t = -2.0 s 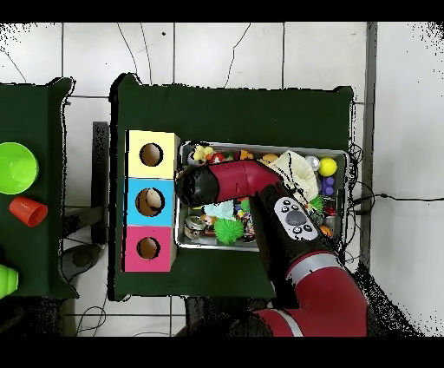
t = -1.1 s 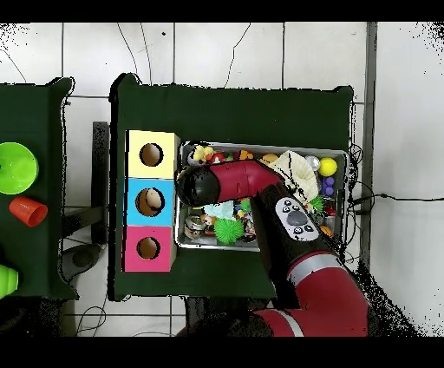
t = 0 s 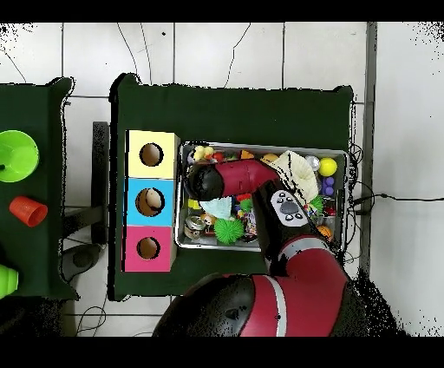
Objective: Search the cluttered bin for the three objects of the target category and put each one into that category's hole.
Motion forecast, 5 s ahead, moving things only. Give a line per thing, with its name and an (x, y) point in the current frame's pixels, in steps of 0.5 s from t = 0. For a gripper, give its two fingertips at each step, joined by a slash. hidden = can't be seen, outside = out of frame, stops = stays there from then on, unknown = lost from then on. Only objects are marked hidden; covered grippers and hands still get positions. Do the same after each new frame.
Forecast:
green bowl: (13, 156) (5, 163) hidden hidden hidden hidden hidden hidden hidden hidden hidden
gripper: (196, 168)/(208, 167) (196, 167)/(208, 166) (196, 168)/(209, 166) (202, 169)/(215, 168) (205, 164)/(218, 163) (204, 166)/(217, 166) (203, 161)/(215, 160) (203, 160)/(216, 159) (203, 160)/(215, 159) (201, 157)/(214, 157) (193, 154)/(206, 153)

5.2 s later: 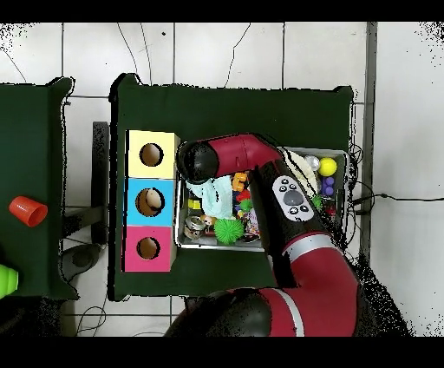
gripper: (190, 155)/(202, 152) (190, 154)/(202, 151) (192, 154)/(200, 152) (196, 153)/(198, 153) (196, 153)/(198, 153) (194, 154)/(196, 153) (192, 153)/(194, 152) (190, 154)/(192, 154) (190, 158)/(191, 157) stops

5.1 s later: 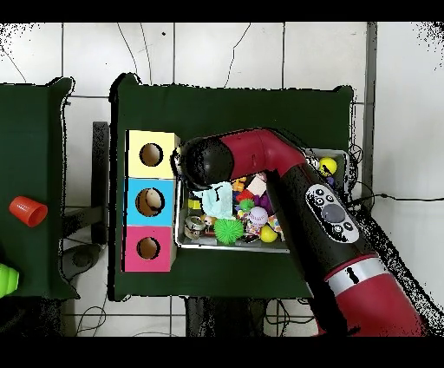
yellow plush toy: (186, 156) hidden hidden hidden hidden hidden hidden hidden (142, 266) (143, 268) (146, 265)
gripper: (188, 159)/(189, 158) (187, 161)/(189, 160) (170, 163)/(172, 162) (156, 178)/(158, 178) (159, 201)/(161, 200) (162, 214)/(164, 214) (162, 228)/(163, 227) (152, 249)/(154, 248) (146, 267)/(148, 266) (148, 266)/(150, 265) (153, 264)/(154, 263)

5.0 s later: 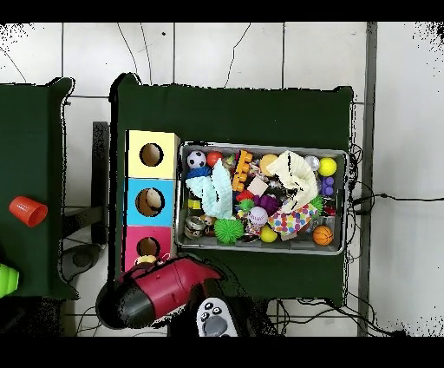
yellow plush toy: (146, 265) (146, 257) (147, 250) stops
gripper: (153, 264)/(155, 262) (148, 265)/(162, 259) (148, 265)/(161, 259) (149, 263)/(163, 257) (163, 259)/(176, 254) (165, 257)/(178, 253) (165, 257)/(179, 254) (166, 256)/(180, 253) (177, 242)/(192, 240) (179, 225)/(194, 224) (175, 196)/(190, 195)

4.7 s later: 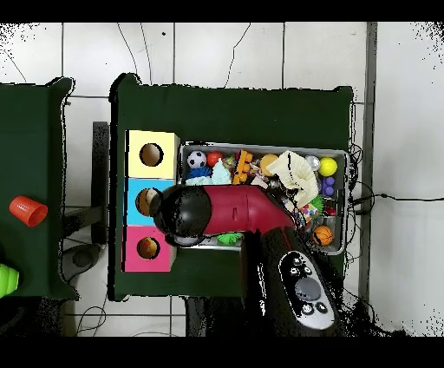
gripper: (177, 216)/(193, 215) (175, 192)/(190, 191) (180, 186)/(194, 184) (186, 186)/(200, 184) (205, 172)/(219, 170) (227, 165)/(241, 163) (227, 174)/(239, 172) (230, 173)/(242, 171) (235, 172)/(248, 172) (239, 173)/(252, 172) (239, 171)/(251, 170)

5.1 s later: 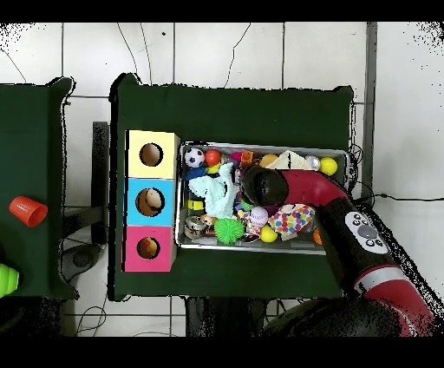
black and white toy car: (239, 176) (235, 176) (235, 176) (238, 175) (243, 173) (246, 170) (243, 172) (225, 181) (206, 190) (192, 196) (194, 197)
gripper: (236, 171)/(248, 170) (233, 171)/(245, 171) (233, 171)/(245, 170) (237, 173)/(249, 172) (248, 167)/(253, 166) (251, 163)/(251, 163) (245, 169)/(245, 169) (226, 178)/(239, 177) (207, 188)/(221, 186) (195, 192)/(208, 189) (194, 193)/(207, 190)

